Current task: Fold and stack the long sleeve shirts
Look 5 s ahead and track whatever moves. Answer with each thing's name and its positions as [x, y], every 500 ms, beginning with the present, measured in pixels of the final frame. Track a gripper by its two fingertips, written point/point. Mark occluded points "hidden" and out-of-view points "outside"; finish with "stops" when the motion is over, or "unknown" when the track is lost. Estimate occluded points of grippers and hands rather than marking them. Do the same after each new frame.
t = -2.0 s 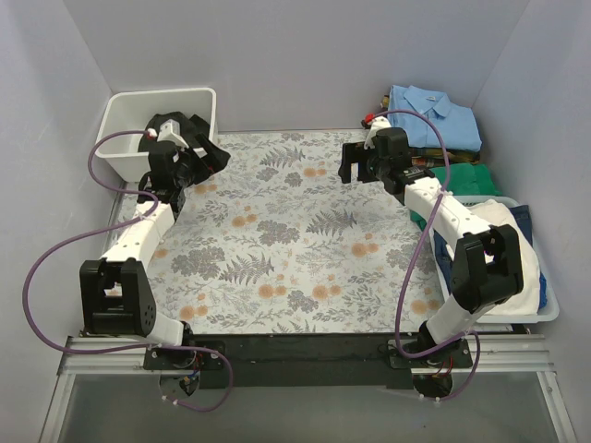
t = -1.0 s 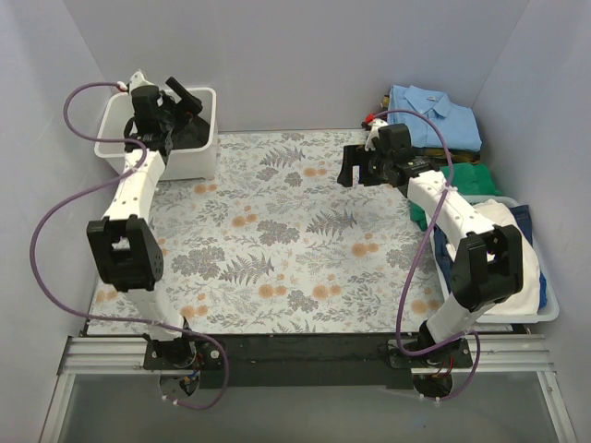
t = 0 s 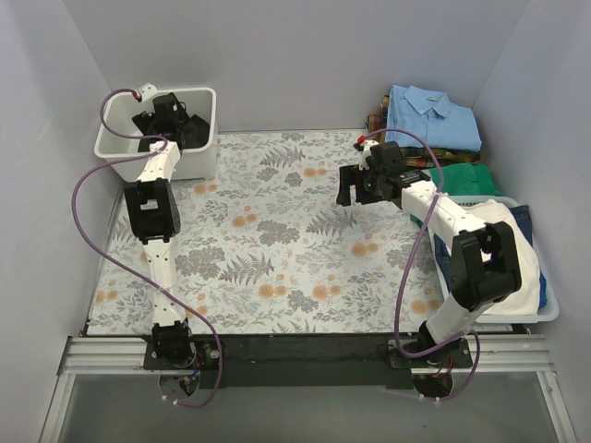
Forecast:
dark pinstriped long sleeve shirt: [177, 133] [177, 133] [177, 133] [178, 130] [181, 108] [194, 80] [236, 99] [301, 132] [331, 164] [312, 195] [295, 221]
robot's left gripper: [152, 129]/[174, 115] [154, 138]/[175, 124] [163, 129]/[163, 129] [166, 128]/[166, 128] [170, 76]/[170, 76] [178, 17]/[178, 17] [207, 9]/[207, 9] [326, 75]/[326, 75] [307, 132]/[307, 132] [260, 205]/[281, 204] [236, 236]/[253, 229]
robot's right gripper: [337, 200]/[361, 197] [334, 205]/[358, 202] [333, 202]/[357, 198] [335, 201]/[359, 198] [337, 197]/[360, 194] [345, 185]/[371, 181] [372, 155]/[401, 155] [390, 147]/[421, 149] [398, 163]/[427, 168] [366, 199]/[392, 202] [343, 199]/[368, 197]

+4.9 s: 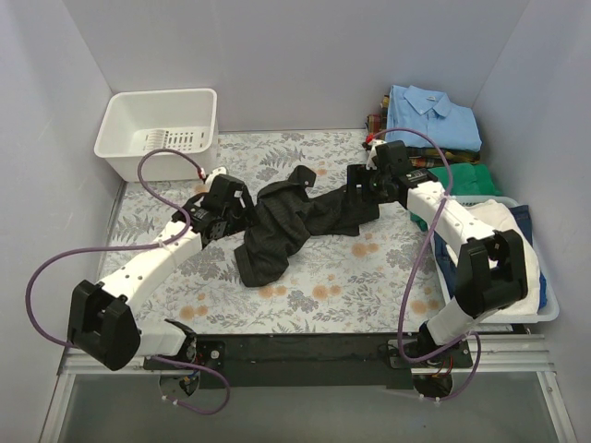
dark pinstriped long sleeve shirt: [295, 221] [295, 221] [295, 221] [286, 216] [275, 215] [270, 214] [269, 185] [268, 142] [261, 172] [295, 243] [295, 244]
robot's left gripper: [235, 228]/[255, 220] [228, 262]/[239, 257] [239, 254]/[249, 249] [231, 230]/[231, 230] [196, 201]/[196, 201] [182, 193]/[182, 193] [167, 147]/[167, 147] [110, 80]/[110, 80] [85, 25]/[85, 25] [215, 167]/[215, 167] [201, 159]/[220, 151]
robot's right gripper: [345, 200]/[369, 198] [341, 200]/[365, 198] [341, 200]/[364, 199] [343, 195]/[368, 194] [339, 190]/[363, 187] [359, 200]/[359, 200] [391, 149]/[391, 149] [439, 104]/[439, 104] [471, 62]/[471, 62] [394, 185]/[394, 185] [381, 173]/[406, 178]

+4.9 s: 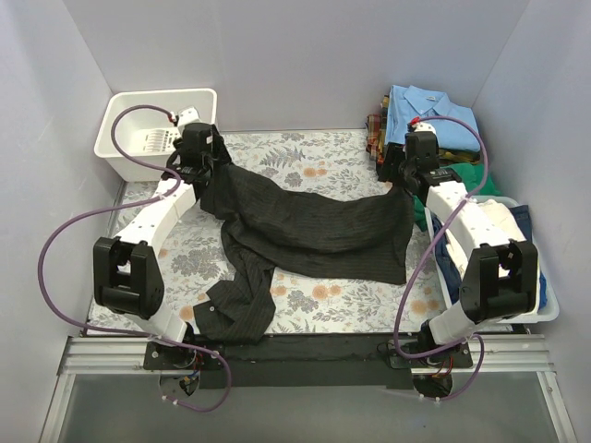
dark pinstriped long sleeve shirt: [295, 244] [295, 244] [294, 243] [292, 242] [291, 242] [285, 241] [284, 241] [284, 241] [284, 241] [283, 241] [278, 212]
robot's left gripper: [203, 159]/[220, 151] [189, 190]/[209, 179] [212, 229]/[229, 216] [218, 228]/[225, 223] [214, 216]/[214, 216] [201, 188]/[201, 188] [200, 197]/[214, 188] [242, 237]/[255, 232] [241, 260]/[250, 258] [241, 262]/[241, 262] [228, 187]/[228, 187]
robot's right gripper: [382, 172]/[405, 177] [382, 202]/[408, 207] [371, 229]/[396, 234] [377, 245]/[403, 250] [378, 261]/[404, 266] [374, 268]/[397, 269] [355, 265]/[374, 265] [363, 265]/[371, 265] [363, 265]/[371, 265] [365, 264]/[369, 264] [368, 227]/[368, 227]

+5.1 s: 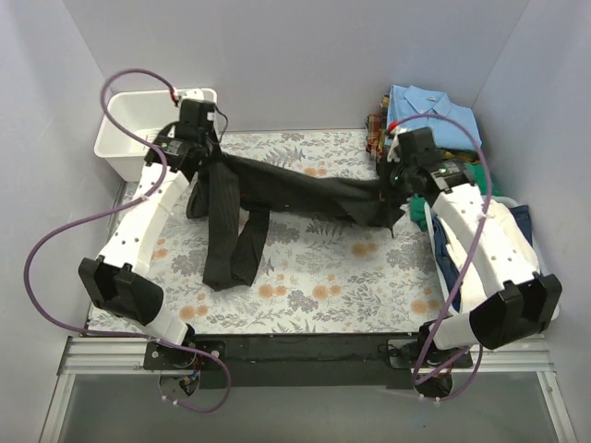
dark pinstriped long sleeve shirt: [277, 205] [283, 146] [277, 127] [294, 143] [296, 108] [307, 80] [296, 143] [289, 124] [282, 171] [301, 208] [308, 222]
robot's left gripper: [210, 154]/[210, 154] [169, 61]/[169, 61] outside outside outside outside [193, 165]/[193, 165] [184, 55]/[184, 55] [181, 146]/[181, 146] [204, 245]/[205, 244] [206, 249]/[206, 249]
robot's right gripper: [377, 194]/[377, 194] [402, 99]/[402, 99] [454, 80]/[454, 80] [398, 78]/[398, 78] [436, 20]/[436, 20] [420, 87]/[420, 87] [383, 166]/[383, 166] [383, 61]/[383, 61] [368, 169]/[368, 169] [372, 240]/[372, 240] [387, 270]/[388, 270]

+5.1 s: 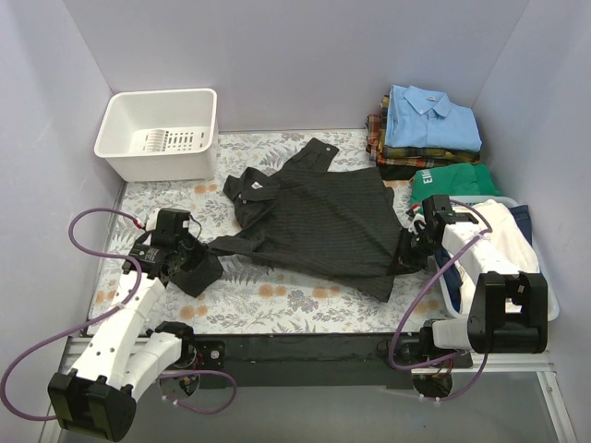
dark pinstriped long sleeve shirt: [308, 224] [306, 232] [306, 232] [306, 232] [304, 233] [303, 234] [298, 236] [293, 239] [294, 236] [301, 228] [302, 228]
robot's left gripper: [206, 254]/[206, 254] [196, 287]/[207, 272] [216, 224]/[236, 213] [257, 202]/[276, 200] [258, 202]/[267, 202] [249, 207]/[249, 207] [217, 220]/[217, 220] [184, 237]/[184, 237] [179, 246]/[179, 246] [178, 215]/[192, 206] [225, 202]/[238, 197]
robot's right gripper: [388, 271]/[390, 273] [390, 253]/[407, 260] [372, 230]/[388, 233] [364, 221]/[380, 224] [364, 221]/[380, 223] [364, 221]/[379, 224] [351, 227]/[366, 229] [347, 235]/[361, 236] [355, 230]/[368, 232] [372, 214]/[385, 217] [363, 182]/[375, 185]

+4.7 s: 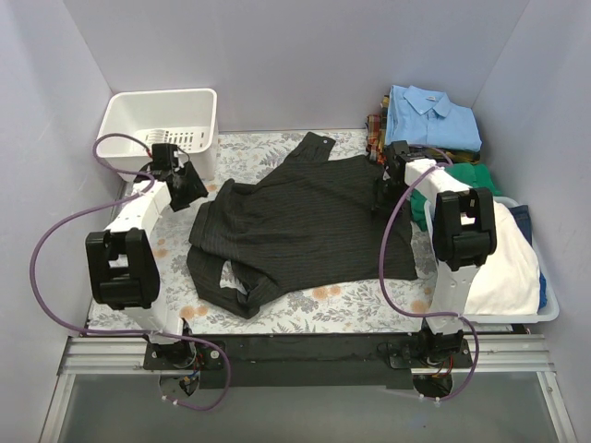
dark pinstriped long sleeve shirt: [302, 228] [302, 228] [297, 228] [294, 228] [293, 229] [293, 229] [293, 229] [293, 229] [293, 229] [291, 222] [289, 217]
robot's left gripper: [193, 204]/[206, 196] [224, 210]/[236, 205] [198, 212]/[210, 206] [191, 212]/[204, 206] [184, 207]/[200, 197] [193, 257]/[209, 247] [202, 283]/[215, 271] [208, 296]/[221, 285] [220, 303]/[220, 303] [184, 239]/[184, 239] [172, 214]/[172, 214]
robot's right gripper: [371, 218]/[384, 220] [356, 173]/[369, 175] [354, 189]/[366, 192] [362, 199]/[374, 201] [365, 184]/[384, 187] [350, 229]/[369, 229] [345, 234]/[364, 234] [345, 234]/[364, 233] [346, 231]/[365, 230] [348, 230]/[367, 229] [353, 261]/[371, 260]

